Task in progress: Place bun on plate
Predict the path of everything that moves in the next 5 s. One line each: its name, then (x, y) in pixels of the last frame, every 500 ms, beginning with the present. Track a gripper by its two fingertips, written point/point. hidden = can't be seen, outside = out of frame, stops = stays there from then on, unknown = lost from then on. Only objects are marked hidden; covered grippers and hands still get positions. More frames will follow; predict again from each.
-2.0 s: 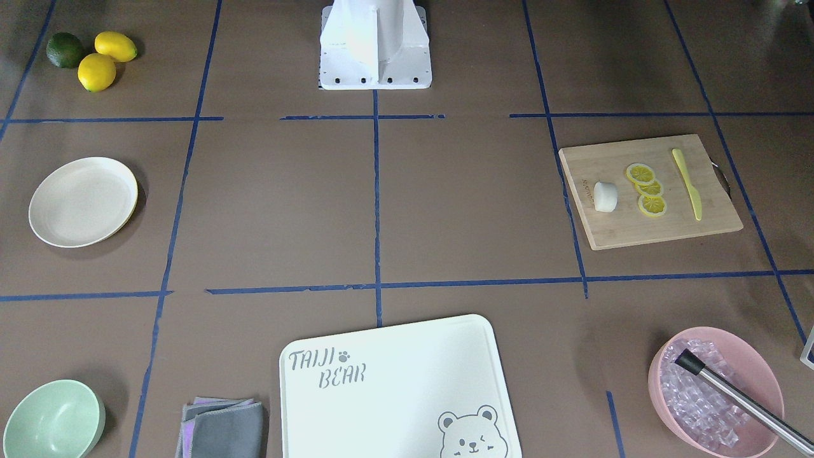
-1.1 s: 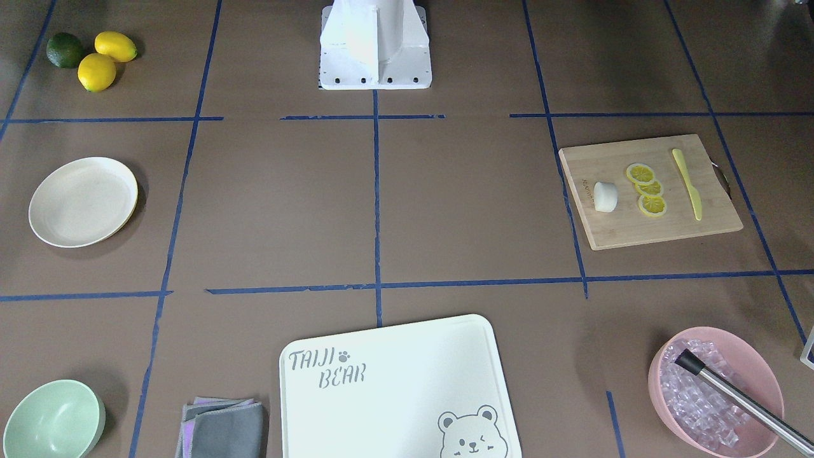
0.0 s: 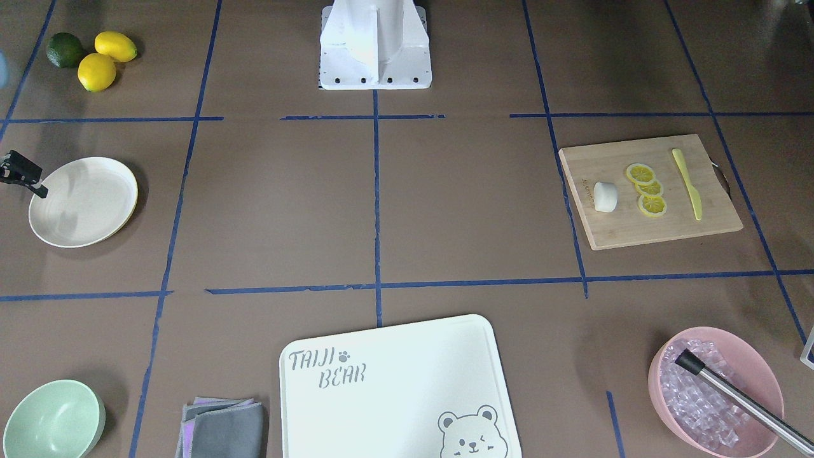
round white plate: (83, 201) (83, 201) (88, 200) (107, 195) (150, 194) (246, 200) (342, 206) (368, 204) (373, 201) stops
robot's right gripper: (41, 189)/outside (51, 190)/(10, 197) (43, 195)/(32, 197) (43, 194)/(41, 195) (82, 196)/(80, 196) (204, 216)/(203, 216) (305, 206)/(303, 206) (328, 196)/(325, 196) (323, 201)/(290, 199) (225, 177)/(173, 180) (63, 146)/(3, 159)

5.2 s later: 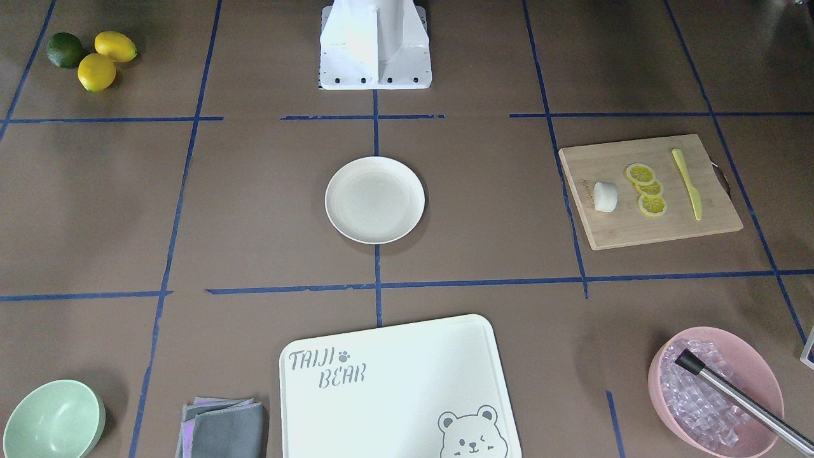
small white bun: (605, 196) (605, 196) (605, 196) (605, 196) (605, 196) (605, 196) (604, 196) (598, 198) (578, 203) (527, 205) (443, 205)
robot's left gripper: outside outside outside (804, 173)/(758, 156) (689, 189)/(645, 180) (627, 197)/(586, 190) (620, 197)/(580, 191) (604, 198)/(586, 195) (587, 200)/(578, 198) (530, 203)/(521, 203) (423, 192)/(414, 193)

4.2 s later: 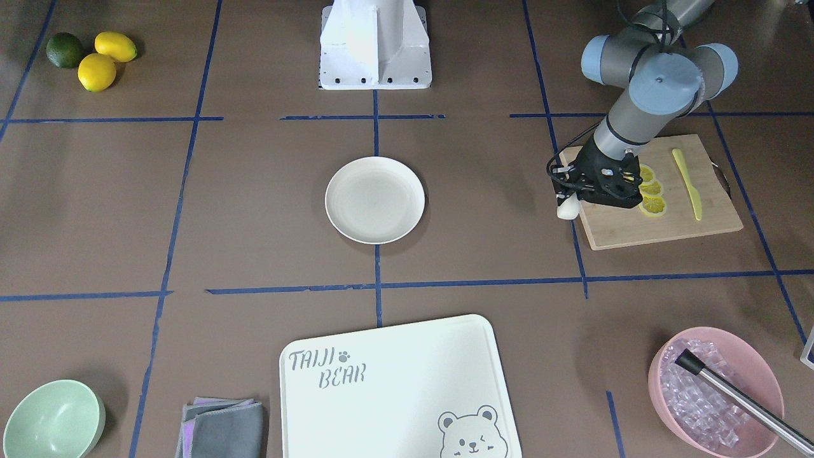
small white bun: (568, 205) (485, 205) (401, 205) (378, 206) stops
robot's left gripper: (569, 204)/(560, 203) (475, 195)/(465, 195) (390, 197)/(381, 199) (388, 201)/(361, 205) (416, 189)/(372, 192) (541, 165)/(495, 157) (716, 158)/(667, 146) outside/(805, 141) outside outside outside

